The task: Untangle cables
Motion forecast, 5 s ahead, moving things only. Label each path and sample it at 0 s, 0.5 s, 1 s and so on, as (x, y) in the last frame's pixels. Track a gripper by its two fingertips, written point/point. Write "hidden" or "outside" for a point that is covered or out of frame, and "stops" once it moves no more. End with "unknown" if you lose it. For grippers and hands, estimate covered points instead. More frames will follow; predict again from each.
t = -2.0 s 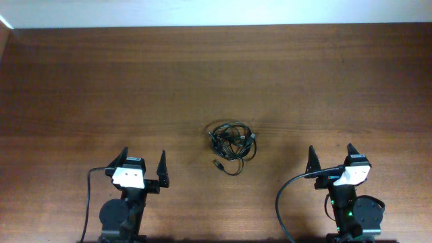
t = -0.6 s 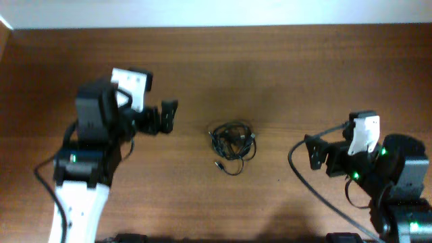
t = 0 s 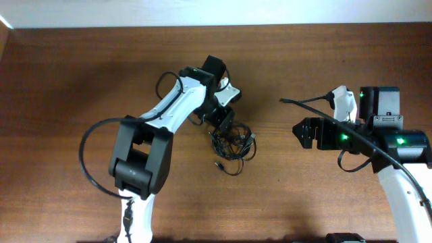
long black cable: (233, 143) (228, 107) (249, 100) (253, 80) (240, 71) (237, 77) (213, 117) (201, 137) (201, 137) (201, 137) (219, 100)
black cable with thick plugs: (232, 140) (228, 107) (248, 102) (254, 83) (241, 75) (239, 81) (219, 119) (209, 138) (209, 138) (211, 137) (222, 102)
thin black cable: (234, 147) (227, 112) (247, 107) (250, 88) (238, 81) (235, 85) (218, 122) (209, 140) (209, 140) (211, 140) (224, 105)
robot's left gripper: (219, 122)/(231, 129) (228, 93)/(228, 93) (250, 76)/(250, 76) (257, 61)/(257, 61) (241, 51)/(241, 51) (253, 45)/(253, 45) (192, 126)/(192, 126) (194, 117)/(210, 121) (207, 128)/(222, 123) (209, 130)/(219, 126) (233, 95)/(233, 95)
robot's right gripper: (295, 129)/(325, 130) (290, 115)/(312, 119) (261, 104)/(273, 111) (255, 104)/(255, 104) (246, 84)/(252, 100) (237, 89)/(237, 89) (253, 136)/(253, 137) (277, 108)/(309, 117) (277, 109)/(309, 117) (277, 110)/(309, 117) (277, 106)/(305, 113)

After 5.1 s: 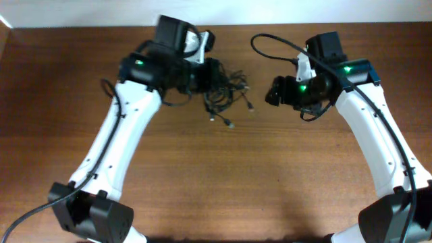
long black cable: (223, 93) (215, 85) (200, 53) (199, 87) (212, 118) (223, 126) (236, 125) (257, 93) (261, 90) (258, 90) (259, 111)
black cable with thick plugs: (225, 95) (215, 90) (221, 68) (222, 98) (224, 123) (232, 129) (241, 126) (257, 95) (264, 95) (239, 85) (213, 98)
thin black cable: (226, 99) (214, 93) (229, 76) (250, 104) (263, 131) (269, 150) (270, 157) (255, 122) (262, 121) (288, 126) (290, 139)
robot's left gripper: (226, 81)/(226, 81) (233, 71)/(233, 71) (176, 2)/(176, 2) (152, 74)/(152, 74) (125, 93)/(126, 92) (198, 85)/(222, 93) (234, 116)/(234, 116) (252, 70)/(252, 70) (231, 68)/(231, 68) (152, 61)/(152, 61) (129, 62)/(162, 59)
robot's right gripper: (265, 97)/(290, 104) (214, 89)/(231, 99) (240, 96)/(240, 96) (287, 117)/(287, 117) (345, 118)/(346, 118) (337, 112)/(369, 128) (337, 112)/(369, 128) (280, 85)/(303, 85) (282, 83)/(283, 83) (369, 105)/(369, 105) (321, 107)/(353, 119)

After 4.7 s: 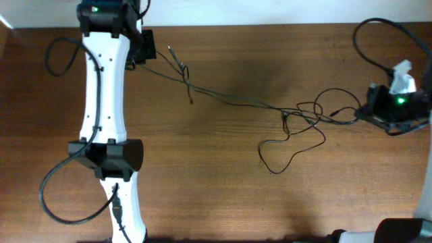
long black cable: (255, 100) (262, 119) (267, 130) (265, 128) (255, 114) (239, 84) (225, 70) (221, 68) (202, 61) (196, 65) (186, 69)
black cable with thick plugs: (216, 88) (212, 105) (209, 116) (210, 117) (213, 118) (218, 115) (218, 112) (215, 113) (216, 112) (217, 117) (215, 117)
thin black cable: (297, 134) (285, 142) (278, 147) (278, 147) (273, 141) (263, 126) (261, 123) (261, 124) (264, 124) (267, 125) (267, 127)
robot's left gripper: (140, 60)/(140, 60) (170, 66)/(199, 73) (264, 125)/(274, 149) (268, 139)/(268, 139) (275, 65)/(275, 65) (248, 19)/(248, 19) (235, 6)/(235, 6) (216, 8)/(216, 8) outside (147, 14)/(147, 14) outside
robot's right gripper: (355, 114)/(355, 114) (323, 104)/(356, 116) (324, 104)/(357, 117) (324, 104)/(357, 117) (321, 102)/(353, 114) (275, 81)/(299, 87) (278, 88)/(278, 88) (231, 76)/(246, 82) (292, 99)/(292, 99) (284, 92)/(284, 92) (340, 98)/(340, 98)

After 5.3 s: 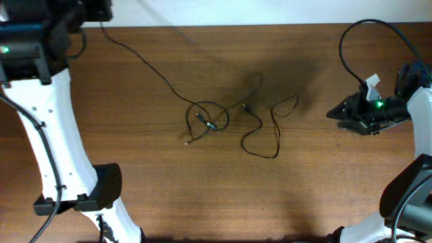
long black cable: (172, 68) (132, 70) (93, 72) (46, 105) (44, 130) (41, 155) (41, 168) (42, 172) stops
black cable with thick plugs: (215, 113) (213, 110) (212, 106) (211, 103) (211, 103) (211, 103) (211, 103) (211, 103) (210, 102) (199, 84) (177, 74)
thin black cable: (266, 128) (258, 130) (251, 132) (244, 134) stops
robot's left gripper: outside outside (157, 1)/(157, 1) outside outside (5, 172)/(17, 141) outside/(13, 97) (176, 91)/(199, 94) (206, 116)/(206, 116) (199, 70)/(199, 70) (161, 37)/(161, 37)
robot's right gripper: (328, 115)/(337, 123) (276, 94)/(290, 100) (268, 103)/(285, 108) (268, 104)/(285, 109) (269, 106)/(287, 112) (269, 109)/(287, 115) stops

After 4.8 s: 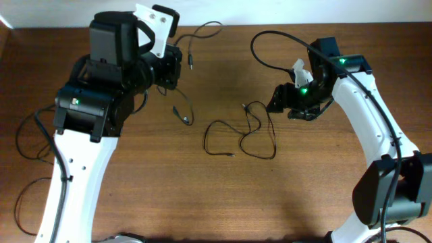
black cable with thick plugs: (185, 69) (166, 83) (168, 105) (188, 127) (188, 127) (164, 93) (133, 78) (101, 83) (68, 87) (55, 89) (55, 89)
robot's left gripper: (175, 49)/(175, 49) (149, 42)/(149, 42) (173, 87)/(173, 87) (177, 94)/(196, 99) (186, 115)/(200, 115) (193, 112)/(193, 112) (38, 53)/(38, 53) (22, 63)/(50, 40) (205, 84)/(234, 95) (244, 115)/(266, 132) (243, 131)/(249, 136)
robot's right gripper: (268, 110)/(288, 115) (268, 110)/(288, 116) (268, 110)/(288, 115) (269, 110)/(288, 115) (270, 110)/(289, 115) (270, 110)/(289, 115) (270, 110)/(289, 115) (270, 110)/(289, 115) (304, 104)/(327, 116) (303, 109)/(326, 120) (304, 109)/(326, 120)

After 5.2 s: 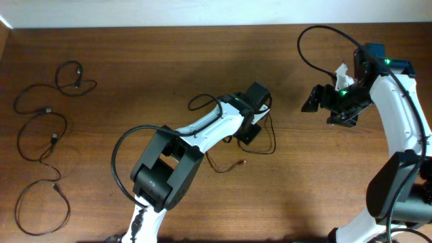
thin black cable: (242, 139) (156, 71) (112, 44) stops
robot's left gripper: (243, 133)/(243, 133) outside (70, 6)/(107, 2) (103, 55)/(148, 58) (104, 57)/(148, 59) (104, 57)/(148, 59) (104, 57)/(148, 59) (104, 58)/(148, 60) (120, 121)/(159, 125) (129, 147)/(165, 152) (128, 146)/(164, 151)
robot's right gripper: (304, 110)/(327, 121) (304, 111)/(326, 121) (305, 113)/(325, 122) (326, 133)/(362, 141) (338, 104)/(379, 106) (312, 148)/(345, 146) stops

